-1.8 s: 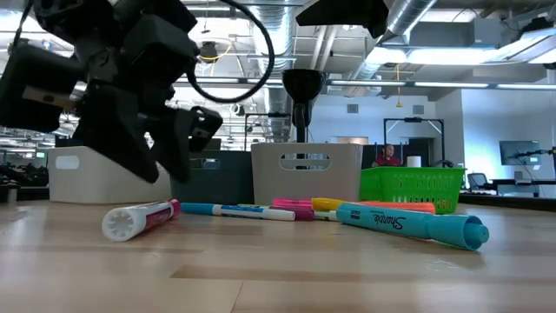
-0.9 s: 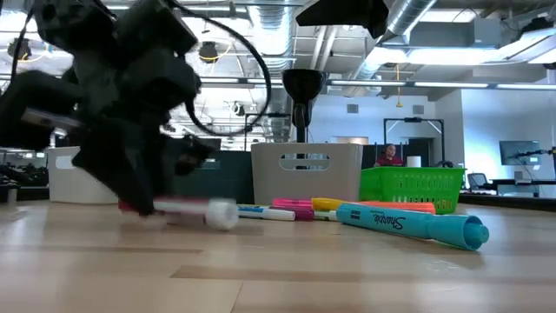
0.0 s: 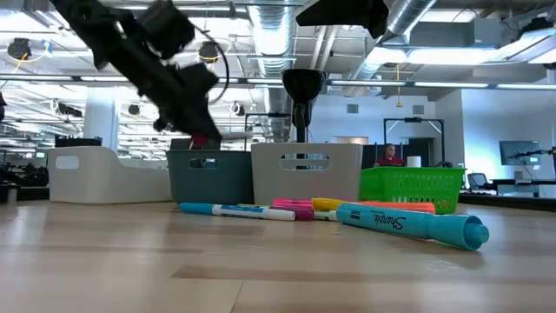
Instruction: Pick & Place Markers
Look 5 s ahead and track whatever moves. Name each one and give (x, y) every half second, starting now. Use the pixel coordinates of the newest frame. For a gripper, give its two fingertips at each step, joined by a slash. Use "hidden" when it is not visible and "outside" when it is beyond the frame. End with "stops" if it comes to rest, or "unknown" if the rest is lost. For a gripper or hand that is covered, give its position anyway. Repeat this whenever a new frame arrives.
teal Sharpie highlighter: (412, 224) (412, 224) (412, 224) (412, 224) (418, 221) (388, 187) (277, 57) (240, 20) (225, 17) (213, 39) (201, 61)
blue Expo marker: (237, 211) (237, 211) (237, 211) (237, 211) (236, 211) (218, 214) (194, 218) (171, 223) (151, 227) (143, 229) (135, 231)
purple Expo marker: (259, 211) (259, 211) (259, 211) (259, 211) (259, 211) (248, 213) (232, 216) (225, 217) (223, 217) (232, 216) (240, 214)
white marker with yellow cap: (356, 209) (356, 209) (356, 209) (356, 209) (360, 209) (376, 214) stops
robot's left gripper: (215, 140)/(219, 139) (219, 178)/(223, 178) (222, 174)/(229, 172) (243, 98)/(247, 91) (237, 94)/(240, 88) (235, 70)/(233, 59) (193, 36)/(174, 15) (232, 48)/(220, 28) (247, 29)/(238, 6) (245, 26)/(243, 18) (227, 71)/(227, 66)
robot's right gripper: outside/(297, 20) outside/(297, 20) (303, 14)/(312, 46) (365, 150)/(378, 172) (361, 216)/(381, 224) (352, 214)/(357, 215) (239, 34)/(245, 42) outside outside outside outside

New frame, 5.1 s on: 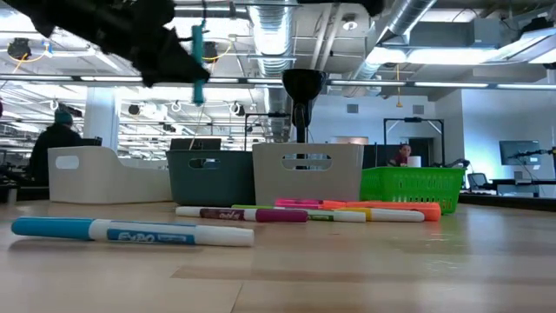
orange highlighter: (381, 210) (381, 210) (381, 210) (381, 210) (378, 209) (377, 209) (384, 210) (369, 178) (318, 103) (248, 12) (239, 4)
blue Expo marker: (133, 231) (146, 228) (160, 225) (173, 223) (185, 220) (195, 218) (209, 216) (219, 214) (225, 213) stops
robot's left gripper: (210, 80)/(212, 77) (137, 146)/(142, 145) (123, 179)/(128, 180) (159, 139)/(165, 137) (181, 81)/(180, 70) (189, 65)/(186, 52) (192, 64)/(188, 51) (194, 63)/(191, 50) (187, 43)/(178, 25) (208, 14)/outside outside
robot's right gripper: outside outside/(304, 14) outside/(297, 8) (306, 30)/(313, 47) (400, 199)/(400, 192) (388, 207)/(389, 202) (384, 212)/(386, 207) (387, 219)/(387, 217) (313, 112)/(315, 114) (228, 0)/(233, 9) outside

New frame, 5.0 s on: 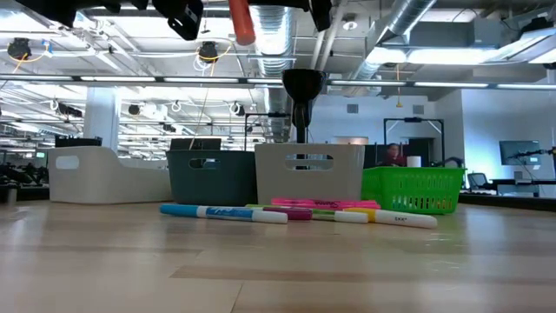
orange highlighter: (239, 4) (235, 2) (228, 17) (219, 42) (210, 68) (147, 129) hidden hidden hidden hidden hidden
robot's left gripper: outside outside outside outside (225, 51)/(226, 46) (160, 115)/(164, 115) (125, 180)/(130, 180) (127, 187)/(134, 188) (181, 128)/(184, 123) (174, 118)/(164, 111) (187, 202)/(171, 202)
robot's right gripper: outside outside outside outside/(227, 11) (236, 22)/(252, 38) (236, 24)/(254, 40) (237, 23)/(253, 39) (237, 24)/(253, 39) (234, 18)/(246, 36) (241, 32)/(251, 47) (241, 32)/(251, 47)

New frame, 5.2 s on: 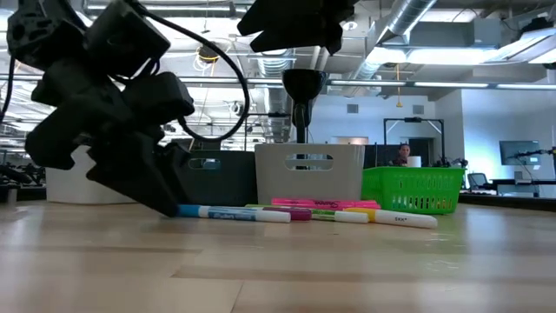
blue Expo marker: (227, 213) (231, 164) (235, 115) (246, 103) (261, 115) (276, 127) (292, 141) (309, 155) hidden hidden hidden
white marker with yellow cap: (389, 218) (394, 216) (399, 215) (400, 214) stops
robot's left gripper: (188, 214)/(174, 215) (186, 217)/(183, 218) (199, 120)/(197, 118) (205, 111)/(203, 109) (212, 114)/(210, 113) (223, 114)/(221, 113) (223, 115)/(221, 113) (224, 114)/(221, 112) (221, 115)/(218, 112) (213, 179)/(207, 180) (215, 212)/(210, 215)
robot's right gripper: (241, 32)/(251, 47) (239, 25)/(248, 45) (274, 86)/(281, 98) (269, 86)/(275, 97) (272, 94)/(273, 95) (282, 112)/(283, 113) (302, 125)/(305, 125) (328, 144)/(333, 144) (321, 167)/(328, 167) (315, 163)/(331, 164) (309, 162)/(324, 164)

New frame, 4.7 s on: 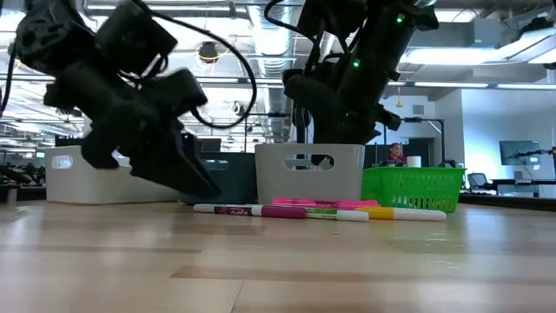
purple Expo marker: (249, 210) (252, 210) (253, 167) (250, 91) (249, 79) (254, 88) hidden hidden hidden hidden hidden
green Expo marker: (307, 213) (304, 212) (303, 211) (303, 211) (303, 211) (303, 211) (303, 211) (303, 211) (303, 211) (303, 211) (303, 187)
robot's left gripper: (217, 194)/(211, 196) (210, 211)/(207, 212) (208, 191)/(206, 190) (207, 93)/(205, 91) (212, 94)/(209, 92) (214, 97)/(211, 95) (221, 101)/(214, 94) (221, 101)/(213, 94) (222, 103)/(214, 95) (225, 175)/(218, 174) (247, 205)/(245, 206)
robot's right gripper: (314, 163)/(330, 164) (304, 159)/(318, 161) (280, 112)/(290, 117) (253, 59)/(259, 75) (253, 77)/(257, 86) (254, 84)/(256, 87) (287, 118)/(290, 119) (330, 154)/(335, 153) (326, 164)/(333, 164) (320, 163)/(336, 162) (317, 163)/(333, 163)

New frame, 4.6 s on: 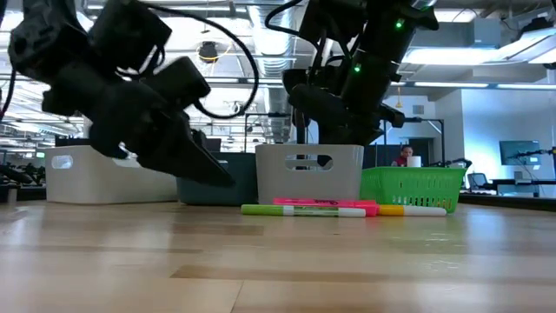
green Expo marker: (303, 211) (303, 181) (304, 150) (304, 120) (278, 39) (281, 28) (299, 53) (320, 81) hidden hidden hidden
robot's left gripper: (231, 183)/(226, 183) (251, 211)/(249, 213) (255, 219)/(255, 219) (251, 137)/(250, 136) (229, 44)/(227, 41) (231, 46)/(228, 42) (233, 50)/(229, 44) (239, 62)/(237, 57) stops
robot's right gripper: (320, 164)/(336, 163) (317, 163)/(333, 163) (320, 159)/(334, 158) (316, 88)/(324, 94) (282, 24)/(286, 39) (279, 37)/(281, 45) (279, 41)/(281, 45) (300, 74)/(302, 77) (327, 128)/(332, 129) (325, 147)/(332, 148) (326, 147)/(333, 148)

